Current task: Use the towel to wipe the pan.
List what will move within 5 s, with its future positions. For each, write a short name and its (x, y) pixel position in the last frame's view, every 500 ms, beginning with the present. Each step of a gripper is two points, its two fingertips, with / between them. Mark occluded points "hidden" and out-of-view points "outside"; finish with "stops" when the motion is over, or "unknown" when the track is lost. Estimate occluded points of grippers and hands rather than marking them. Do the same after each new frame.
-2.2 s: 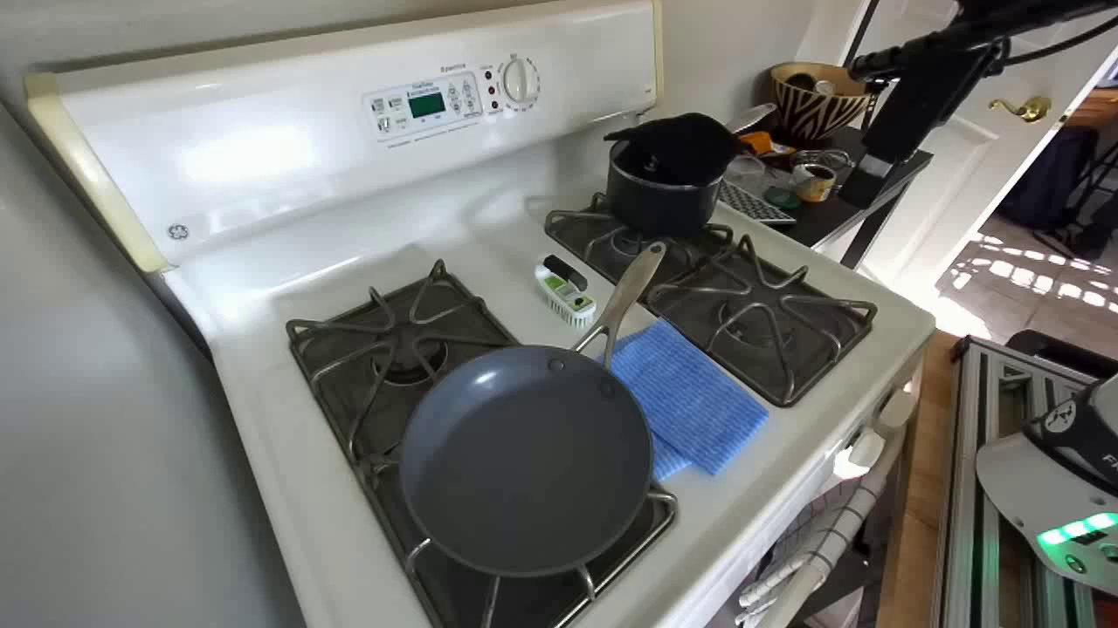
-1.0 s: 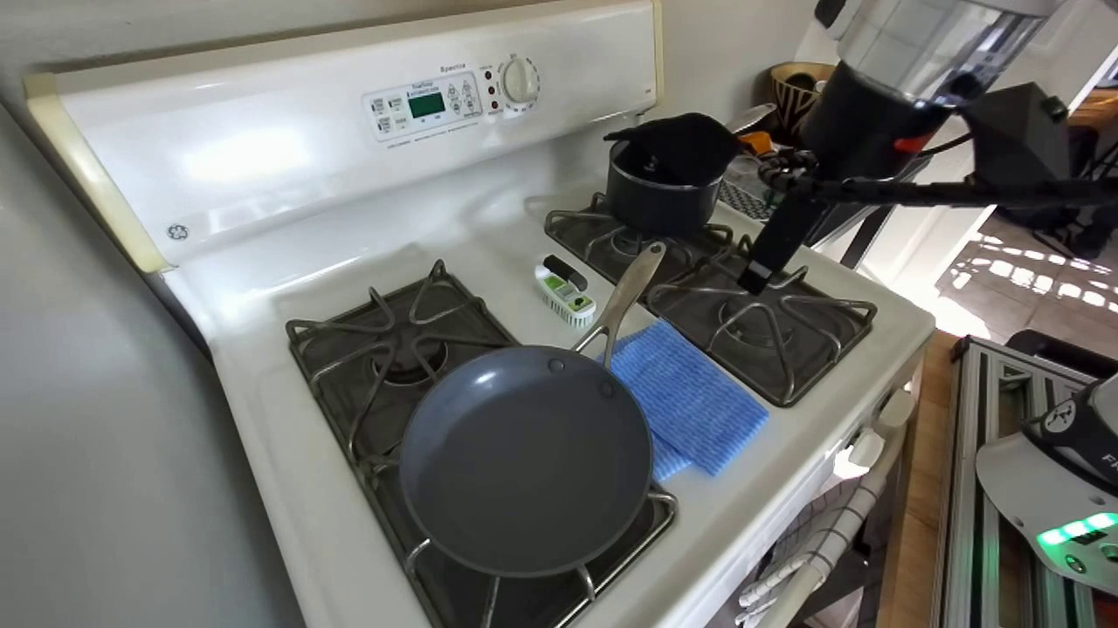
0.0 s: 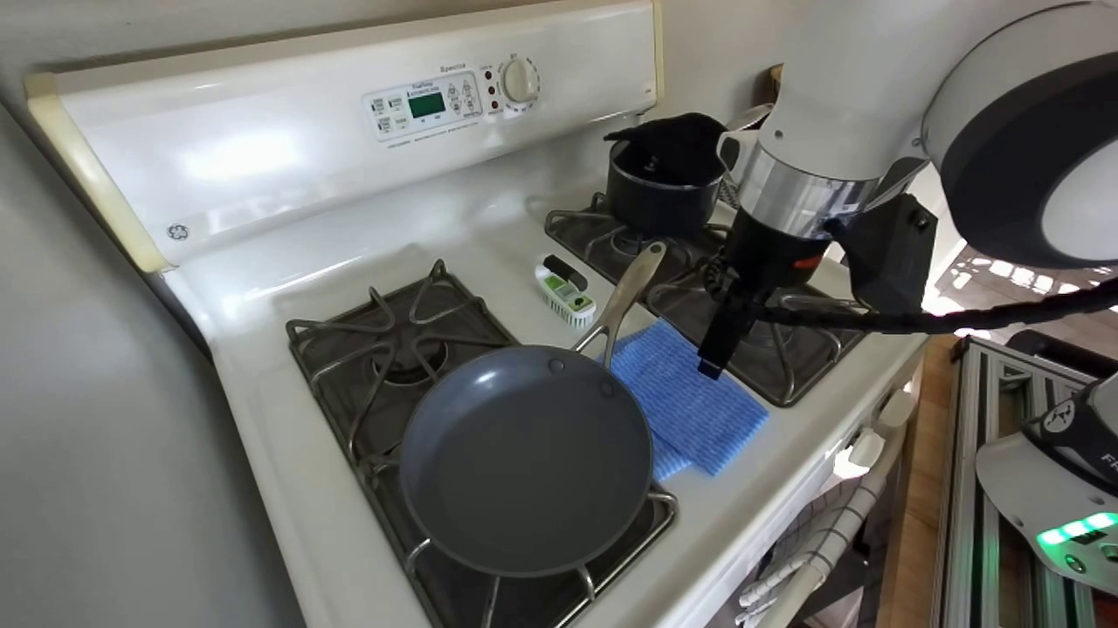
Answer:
blue striped towel: (683, 399) (683, 399) (683, 399) (680, 396) (675, 387) (673, 368) (674, 344) (584, 297) (542, 378) (511, 452) (508, 459)
gripper: (739, 322)/(710, 372) (709, 331)/(682, 382) (689, 351)/(670, 407) (678, 363)/(664, 415) (665, 382)/(660, 397) (682, 389)/(682, 391) (660, 335)/(659, 336) (587, 302)/(587, 303) (534, 370)/(534, 372) (524, 414)/(515, 450) (526, 388)/(507, 479)

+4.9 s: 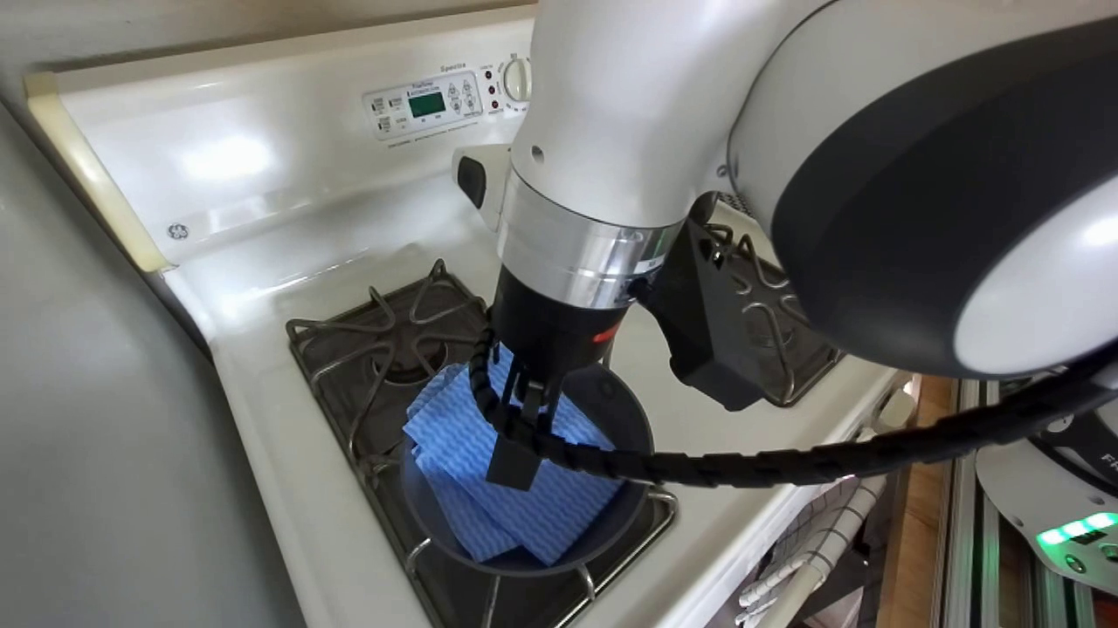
blue striped towel: (508, 459) (508, 459) (519, 467) (531, 475) (543, 483) (520, 500) stops
gripper: (524, 395)/(507, 474) (521, 400)/(508, 477) (510, 426)/(508, 445) (522, 433)/(522, 433) (548, 454)/(548, 454) (524, 478)/(524, 478) (467, 477)/(467, 477) (462, 462)/(462, 462) (462, 447)/(462, 447) (464, 470)/(459, 499) (507, 477)/(507, 477)

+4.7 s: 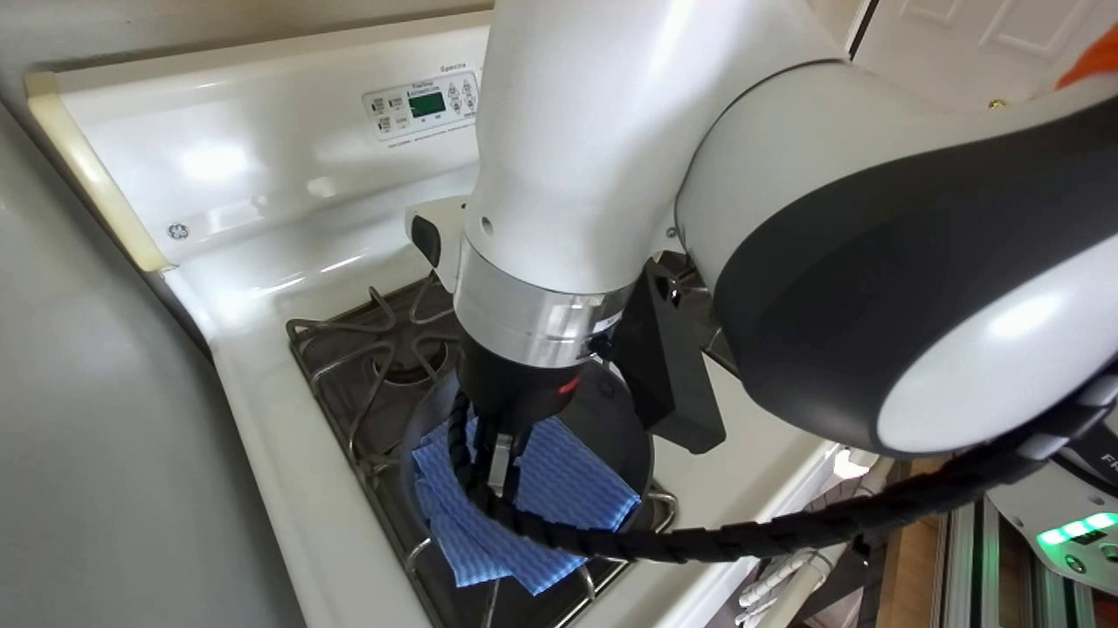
blue striped towel: (519, 495) (522, 491) (504, 476) (489, 459) (494, 448) (524, 467) (499, 464) (475, 461) (466, 456) (470, 457) (476, 454)
gray frying pan: (531, 448) (531, 448) (522, 442) (514, 437) (512, 434) (513, 434) (509, 434) stops
gripper: (487, 477)/(487, 478) (520, 484)/(520, 484) (516, 482)/(516, 482) (487, 449)/(487, 449) (495, 437)/(495, 437) (532, 461)/(532, 461) (507, 483)/(507, 483) (467, 468)/(467, 468) (472, 433)/(470, 439) (479, 388)/(468, 448) (488, 379)/(475, 459)

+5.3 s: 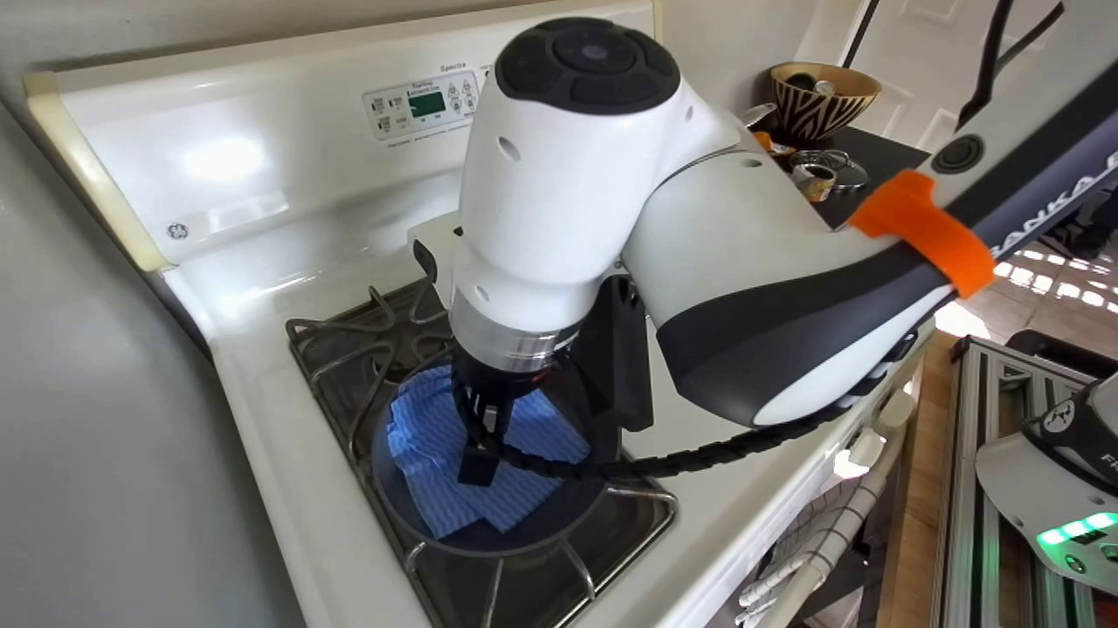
blue striped towel: (480, 450) (485, 448) (505, 432) (564, 394) (672, 366) (782, 354) (808, 350) (754, 358) (711, 377) (700, 401) (697, 420)
gripper: (486, 398)/(479, 444) (483, 425)/(483, 425) (494, 393)/(494, 393) (556, 363)/(556, 363) (660, 332)/(660, 332) (770, 320)/(770, 320) (797, 327)/(797, 327) (737, 337)/(737, 337) (706, 355)/(706, 355) (711, 355)/(696, 383) (720, 339)/(694, 394)

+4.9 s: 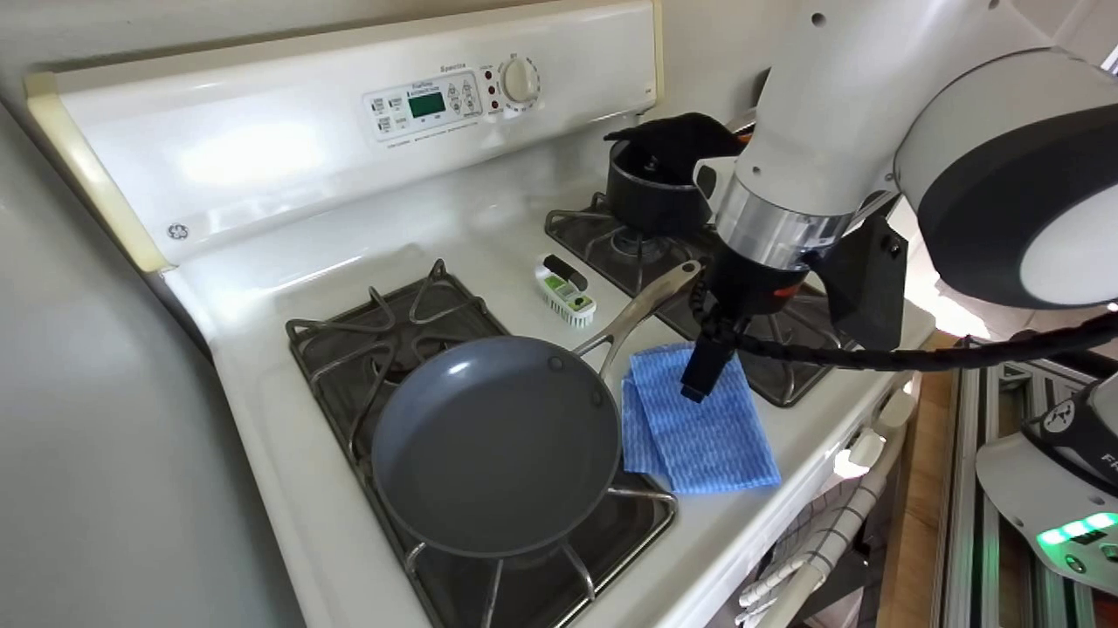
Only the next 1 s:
gripper: (718, 341)/(693, 395) (735, 305)/(712, 363) (709, 233)/(682, 292)

